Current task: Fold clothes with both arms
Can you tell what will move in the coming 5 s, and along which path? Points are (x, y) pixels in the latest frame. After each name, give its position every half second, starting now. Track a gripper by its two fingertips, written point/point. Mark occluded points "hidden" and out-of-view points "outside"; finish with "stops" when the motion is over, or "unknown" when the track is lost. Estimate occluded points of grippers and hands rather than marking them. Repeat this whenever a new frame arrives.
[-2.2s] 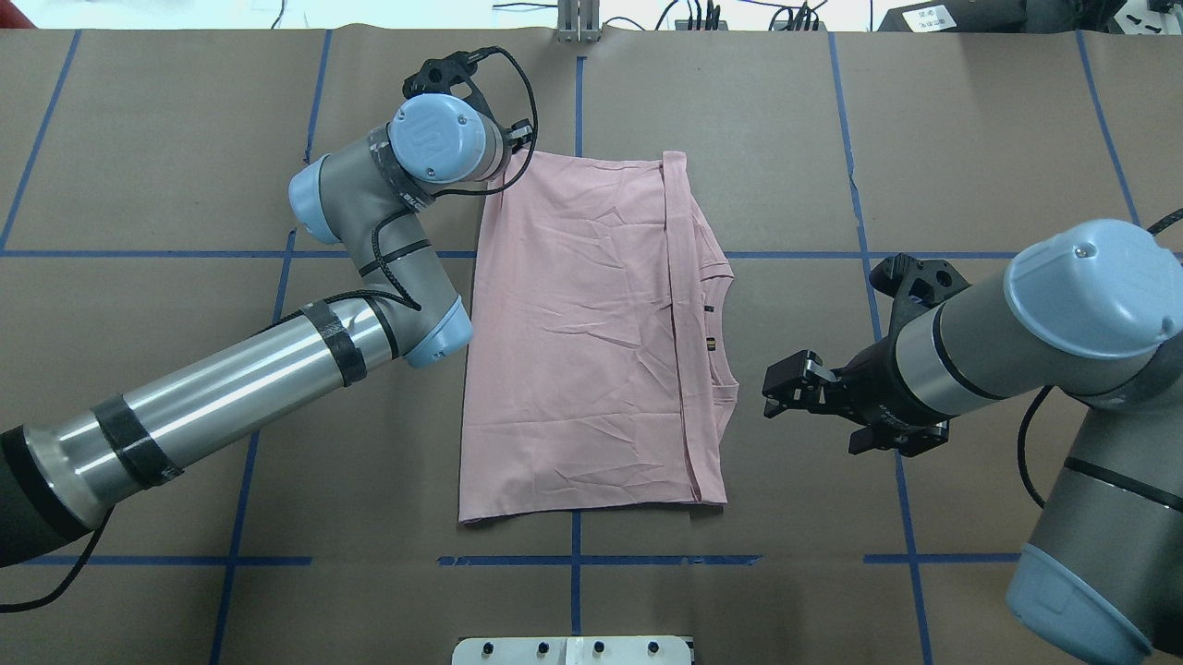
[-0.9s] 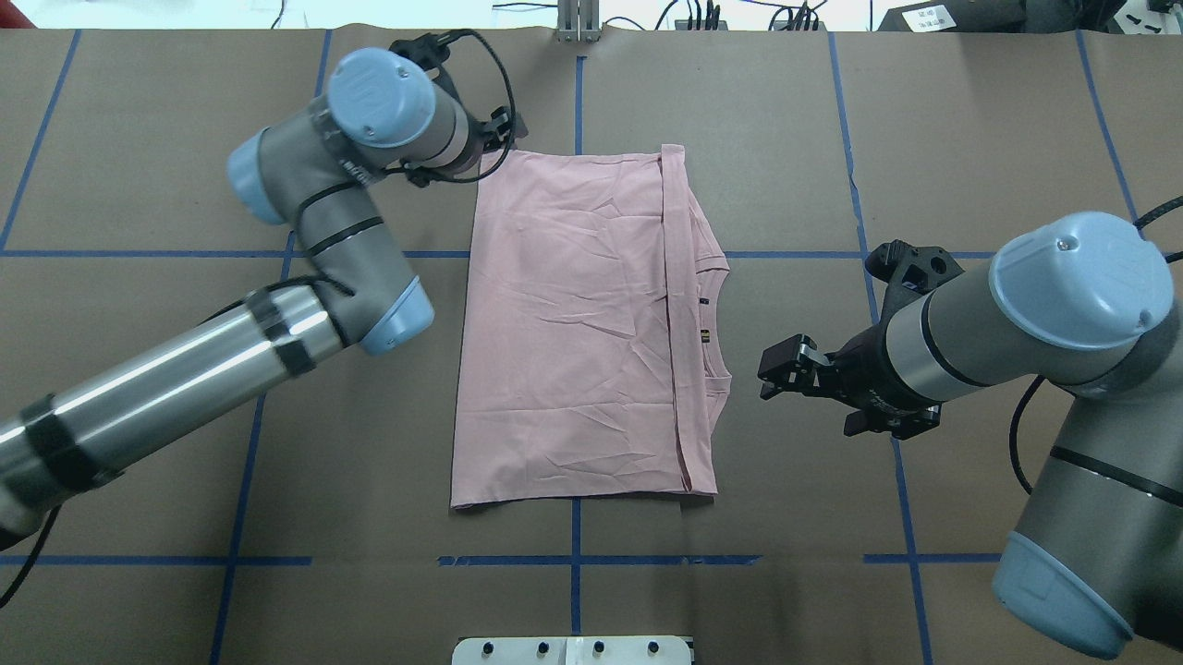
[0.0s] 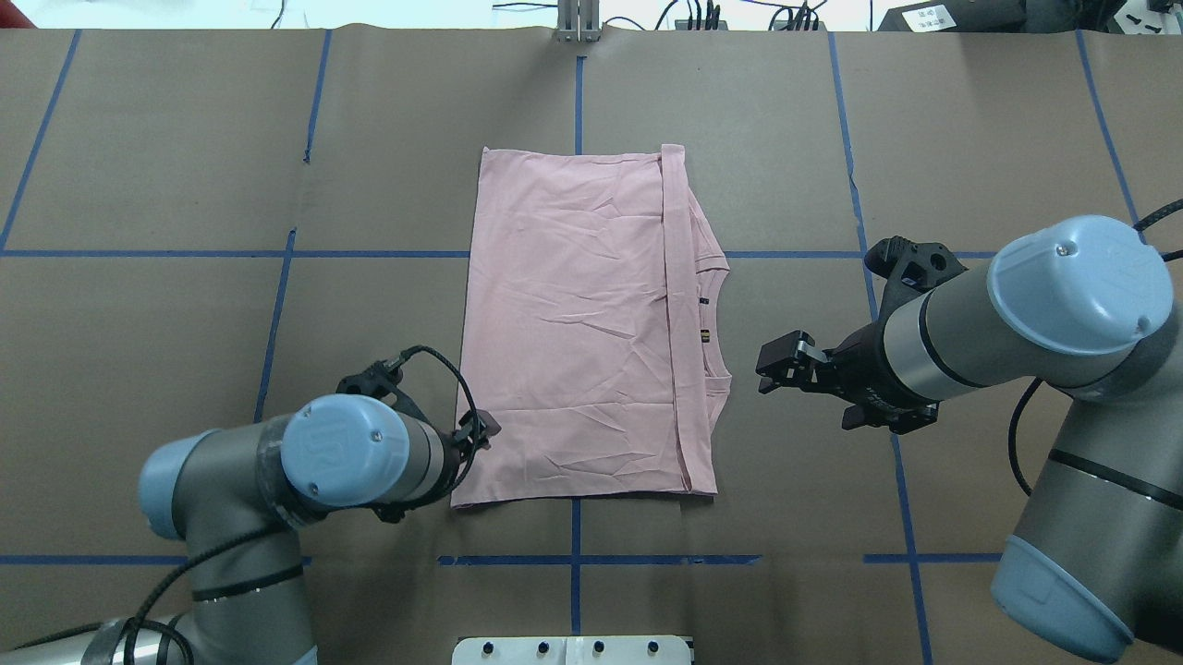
robot's left gripper: (428, 496)/(483, 448) (432, 514)/(486, 467) (440, 511)/(489, 468) (454, 500)/(482, 476) (469, 488)/(471, 487) (470, 477)/(471, 476) stops
robot's right gripper: (763, 387)/(839, 419) (750, 381)/(826, 413) (749, 379)/(825, 411) (750, 377)/(825, 409) (751, 376)/(826, 409) (731, 375)/(803, 410) (690, 407)/(755, 445) (663, 438)/(726, 474) (666, 449)/(728, 484) (660, 448)/(721, 483) (661, 450)/(718, 482)

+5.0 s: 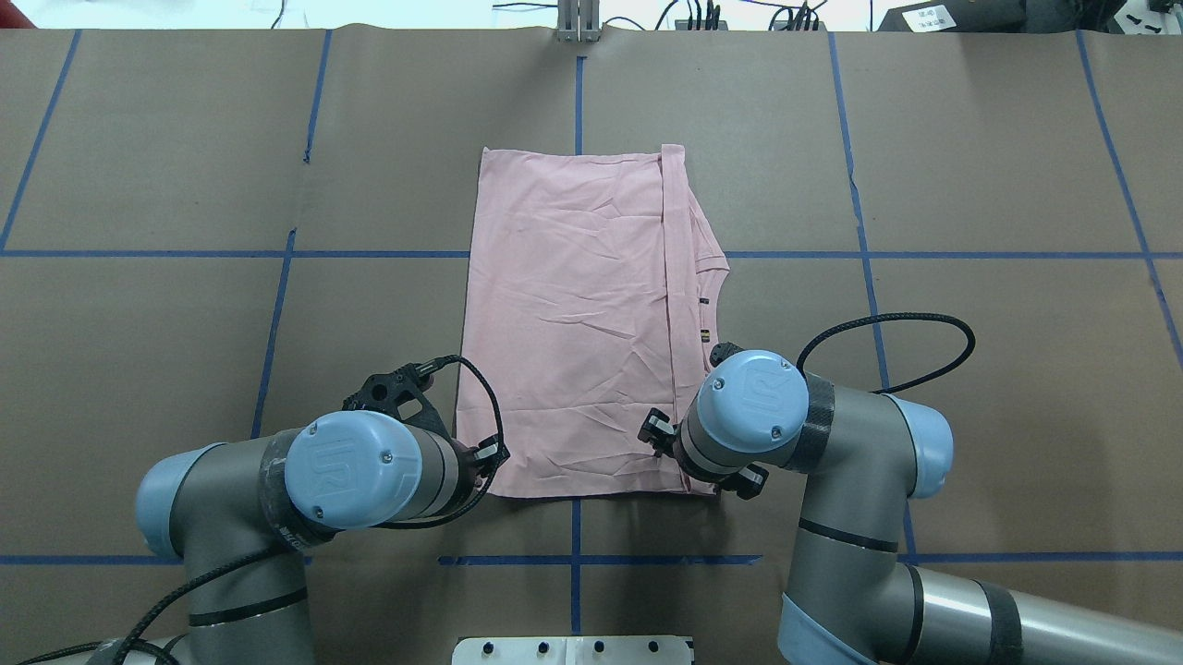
pink shirt: (586, 327) (586, 327) (588, 330) (588, 332) (587, 343) (582, 383) (583, 383) (590, 347) (592, 337) (596, 306) (604, 266)
robot's left gripper: (472, 476)/(474, 475) (472, 476)/(474, 475) (471, 476)/(473, 475) (472, 477)/(474, 476) (475, 487)/(477, 486) (466, 547)/(468, 546) (470, 538)/(472, 537) (474, 421)/(476, 420) (478, 382)/(480, 381) (477, 288)/(479, 287) (418, 193)/(451, 170)
robot's right gripper: (661, 450)/(718, 482) (669, 457)/(707, 478) (684, 467)/(690, 470) (676, 462)/(679, 464) (674, 454)/(678, 456) (674, 498)/(677, 500) (666, 482)/(669, 484) (665, 383)/(668, 385) (668, 345)/(670, 347) (651, 265)/(653, 267) (670, 165)/(691, 179)

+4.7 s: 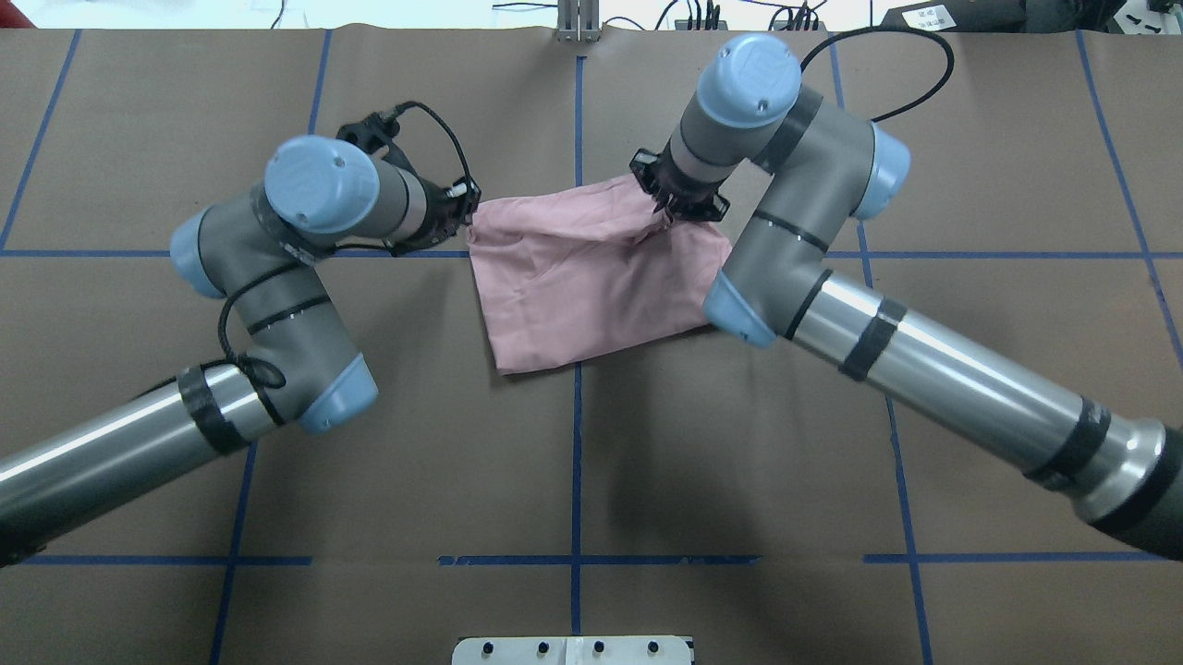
robot's left gripper: (457, 229)/(464, 224) (404, 186)/(450, 155) (357, 166)/(413, 136) (163, 132)/(229, 121) outside outside outside outside stops
robot's right gripper: (660, 213)/(663, 214) (671, 142)/(709, 167) (739, 83)/(797, 111) (951, 107)/(1019, 108) outside outside outside outside outside outside outside

